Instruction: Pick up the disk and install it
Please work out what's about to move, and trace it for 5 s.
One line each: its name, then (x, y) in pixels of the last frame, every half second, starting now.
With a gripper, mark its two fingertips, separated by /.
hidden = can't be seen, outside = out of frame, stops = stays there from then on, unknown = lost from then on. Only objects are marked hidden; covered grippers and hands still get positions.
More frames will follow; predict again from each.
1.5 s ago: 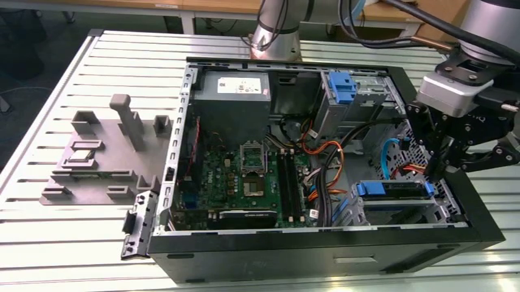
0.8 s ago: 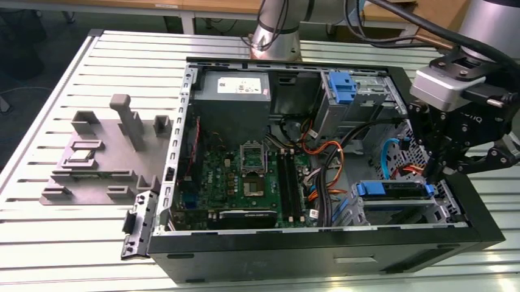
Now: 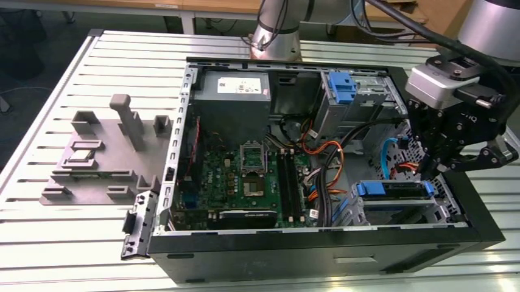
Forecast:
gripper: (424, 171)/(429, 175) (423, 172)/(427, 175) (423, 172)/(426, 176) (422, 173)/(425, 177) (420, 174)/(423, 178) (418, 174)/(421, 178) (415, 170)/(418, 174) (413, 168)/(416, 172) (414, 172)/(416, 176) stops

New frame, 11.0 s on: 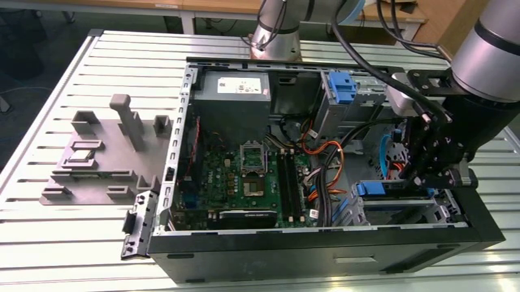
gripper: (406, 177)/(409, 186) (406, 176)/(410, 185) (407, 175)/(411, 183) (408, 173)/(412, 182) (409, 173)/(412, 181) (411, 176)/(411, 176) (411, 176)/(411, 176) (411, 176)/(411, 176) (410, 176)/(410, 177) (407, 177)/(407, 177) (403, 177)/(403, 177)

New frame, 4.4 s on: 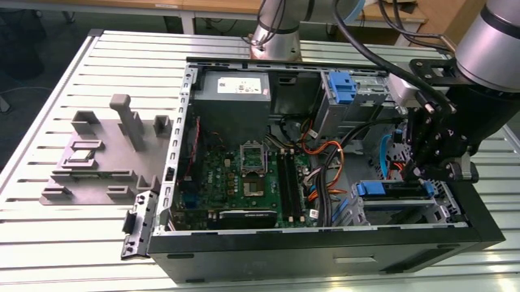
gripper: (408, 176)/(408, 177) (403, 177)/(403, 177) (402, 176)/(403, 176) (404, 174)/(404, 174) (405, 171)/(405, 172) (405, 169)/(405, 169) (406, 164)/(406, 165) (404, 159)/(404, 159) (401, 152)/(401, 152) (401, 147)/(401, 147) (401, 142)/(401, 142)

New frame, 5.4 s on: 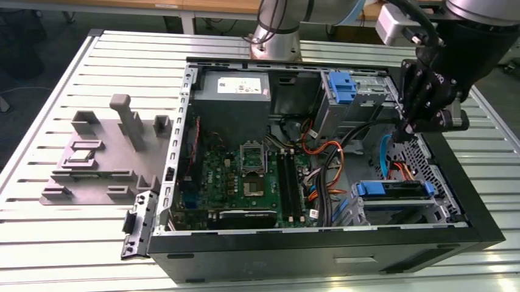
gripper: (400, 137)/(400, 138) (399, 135)/(399, 135) (397, 131)/(397, 131) (396, 129)/(396, 130) (398, 134)/(398, 134) (398, 135)/(398, 135) (397, 134)/(398, 136) (395, 131)/(400, 140) (396, 128)/(400, 138) (395, 125)/(400, 135) (393, 124)/(397, 133)

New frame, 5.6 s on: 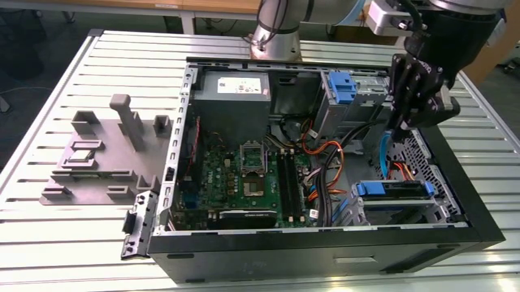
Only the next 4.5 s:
gripper: (391, 128)/(396, 138) (390, 133)/(395, 141) (391, 137)/(393, 142) (391, 139)/(393, 144) (392, 142)/(394, 147) (393, 146)/(395, 152) (394, 151)/(397, 156) (395, 153)/(397, 159) (395, 154)/(398, 159) (396, 157)/(399, 163)

